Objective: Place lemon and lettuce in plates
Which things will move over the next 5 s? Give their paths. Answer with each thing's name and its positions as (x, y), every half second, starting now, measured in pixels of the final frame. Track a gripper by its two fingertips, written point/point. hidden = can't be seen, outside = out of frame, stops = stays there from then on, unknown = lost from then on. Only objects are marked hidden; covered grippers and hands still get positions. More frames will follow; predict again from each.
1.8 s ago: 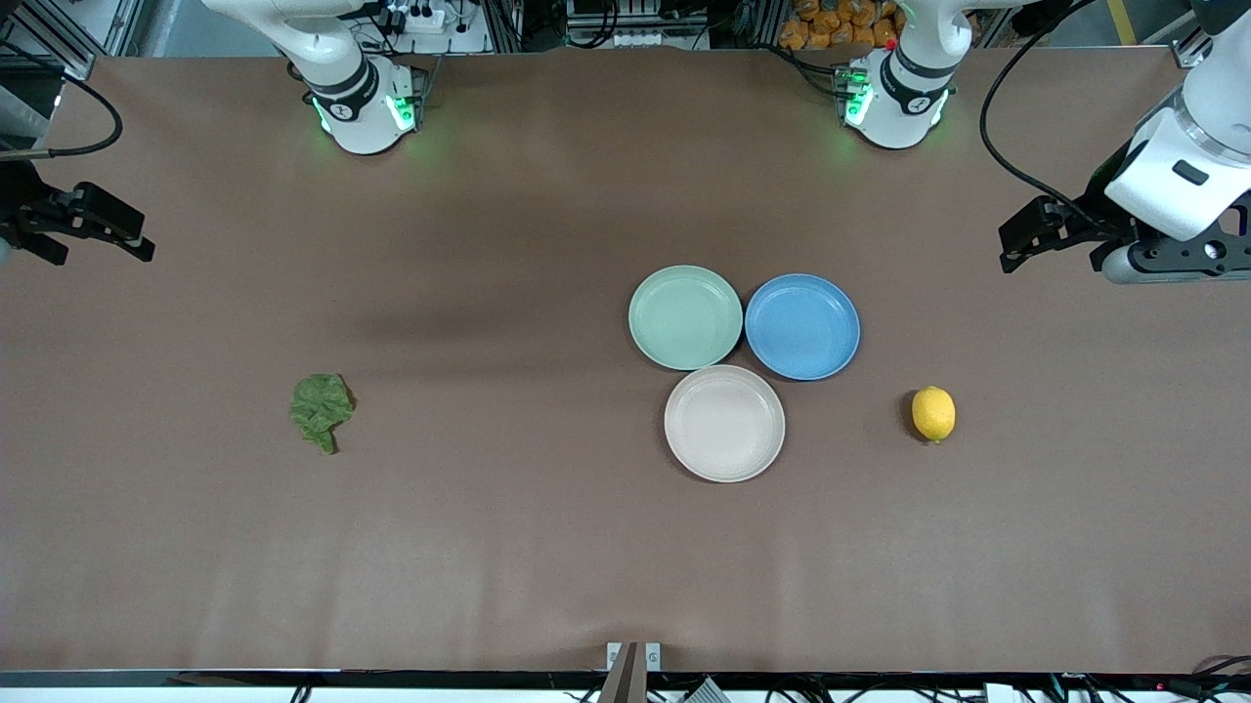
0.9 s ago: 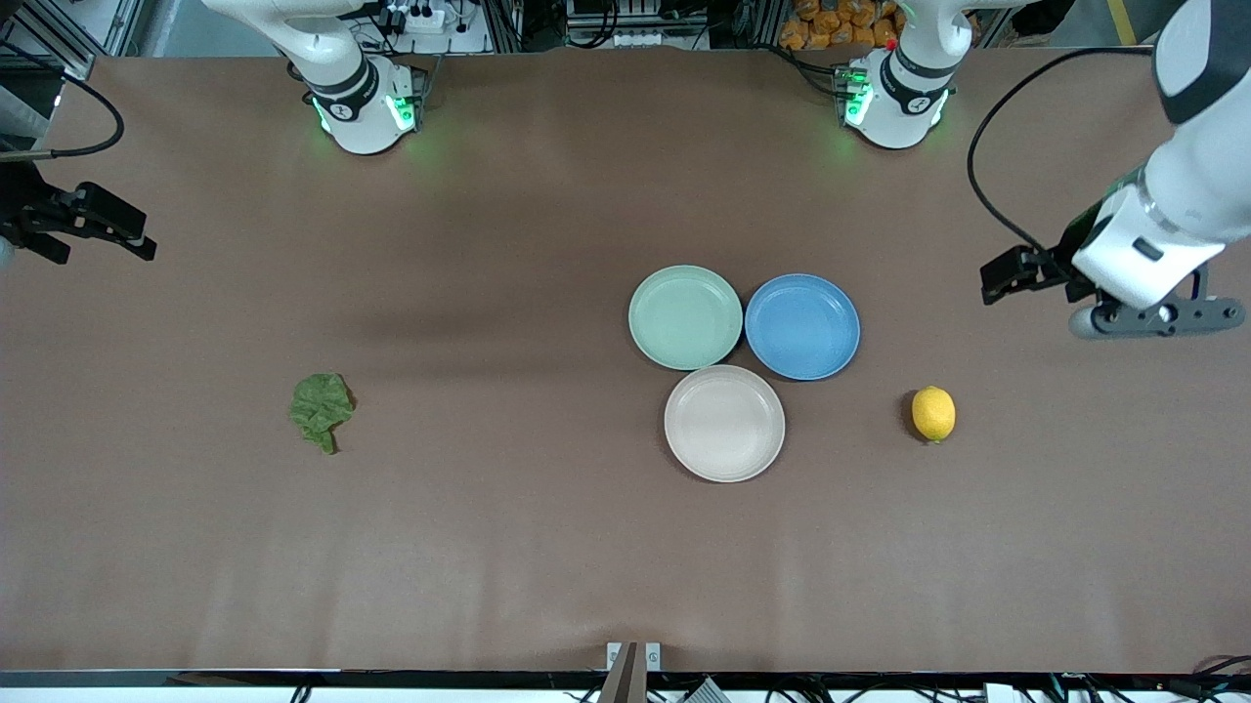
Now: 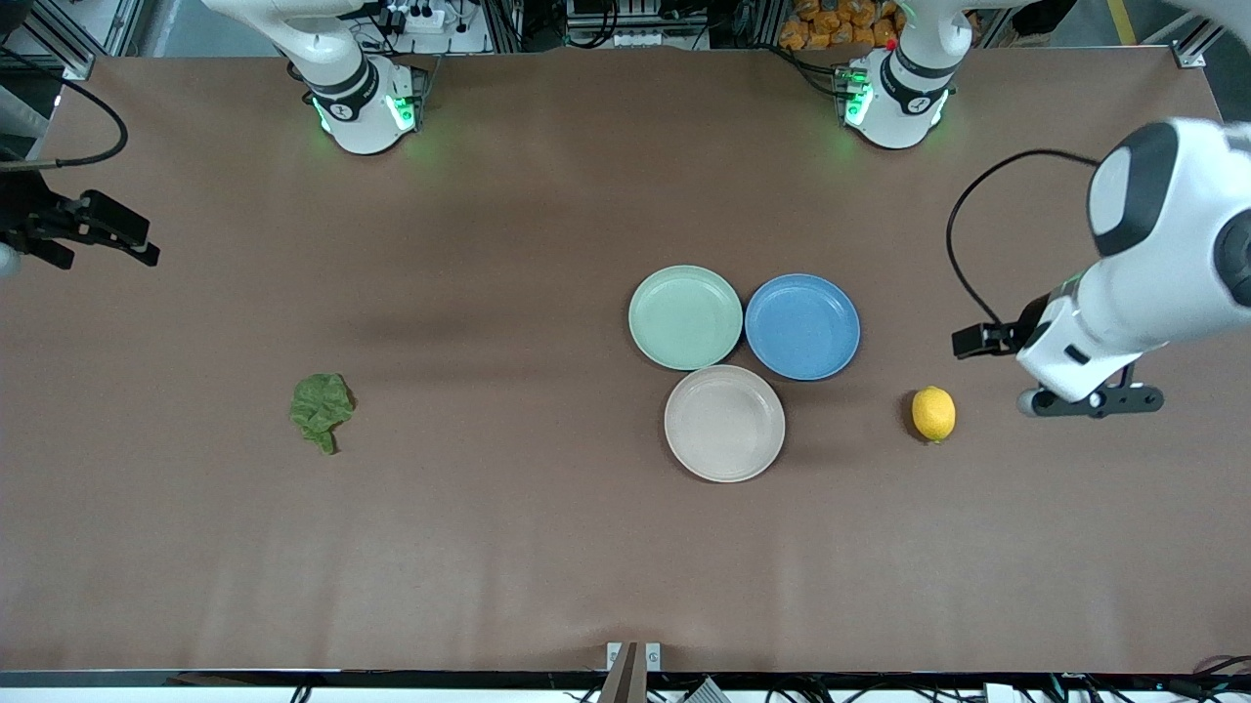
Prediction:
green lettuce leaf: (321, 410) (321, 410) (321, 410) (322, 410) (323, 410) (324, 412) (352, 405) (383, 398) (534, 361) (666, 319) (689, 304)
yellow lemon: (932, 414) (932, 414) (932, 414) (932, 414) (932, 414) (932, 412) (929, 431) (924, 452) (912, 471) (881, 476) (846, 478)
robot's left gripper: (960, 354)/(1029, 350) (942, 384)/(1005, 381) (927, 398)/(986, 396) (912, 403)/(968, 403) (913, 410)/(968, 411) (908, 409)/(962, 410) (916, 414)/(953, 415) (903, 447)/(943, 445) (892, 469)/(930, 463) (859, 474)/(897, 467) (818, 476)/(855, 466)
robot's right gripper: (75, 262)/(154, 259) (125, 313)/(196, 312) (194, 365)/(255, 365) (251, 410)/(304, 410) (282, 426)/(330, 426) (308, 431)/(317, 431) (307, 432)/(309, 432) (368, 411)/(369, 412) (516, 375)/(516, 376) (655, 332)/(656, 332) (667, 313)/(682, 319)

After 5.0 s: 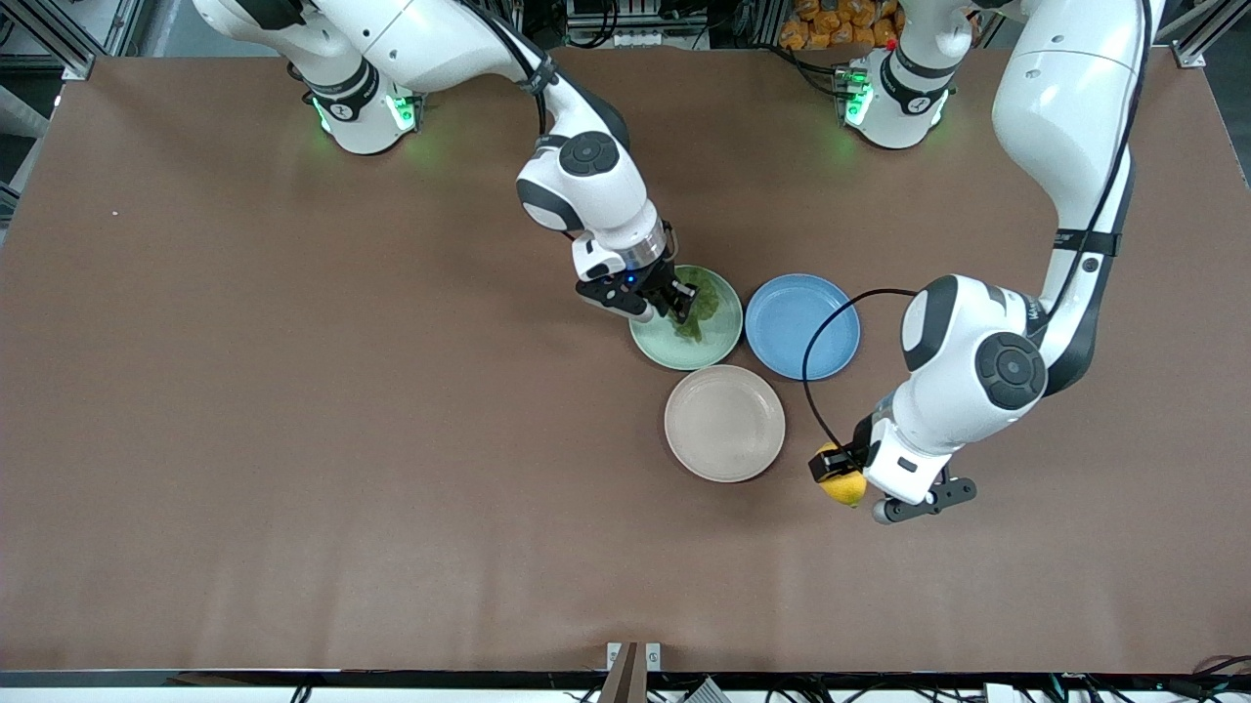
yellow lemon: (842, 478) (791, 463) (762, 457) (734, 451) stops
robot's left gripper: (815, 476)/(852, 466) (767, 460)/(803, 449) (719, 436)/(757, 425) (738, 450)/(788, 433) (840, 471)/(887, 443) (901, 422)/(943, 393) (870, 375)/(917, 351) (906, 385)/(950, 357) (916, 366)/(962, 338) (934, 319)/(981, 293) (947, 330)/(1001, 308)
robot's right gripper: (663, 315)/(682, 322) (600, 330)/(643, 353) (484, 301)/(538, 321) (268, 284)/(334, 287) (132, 282)/(208, 279) (46, 260)/(131, 259) (68, 281)/(149, 278) (82, 282)/(162, 278) (66, 267)/(150, 262) (39, 257)/(125, 253) (26, 261)/(112, 260)

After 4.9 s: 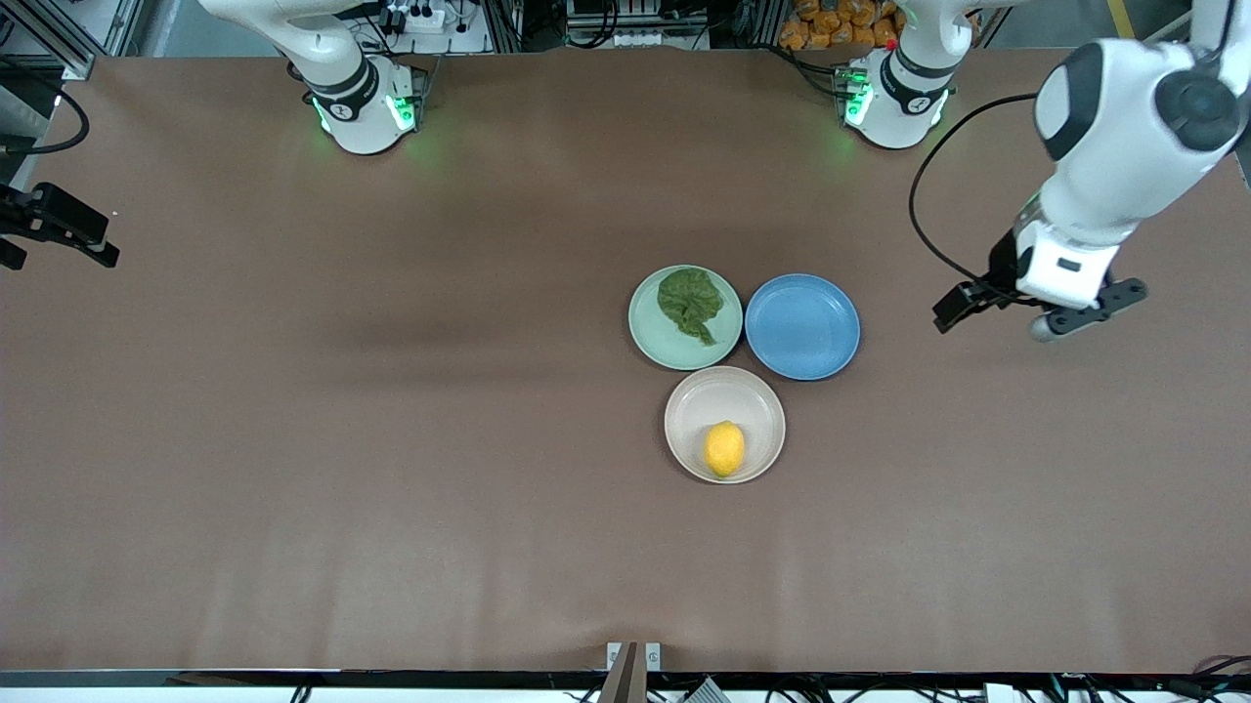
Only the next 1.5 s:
robot's left gripper: (942, 328)/(995, 306) (984, 313)/(1055, 305) (1016, 252)/(1099, 257) (999, 245)/(1082, 251)

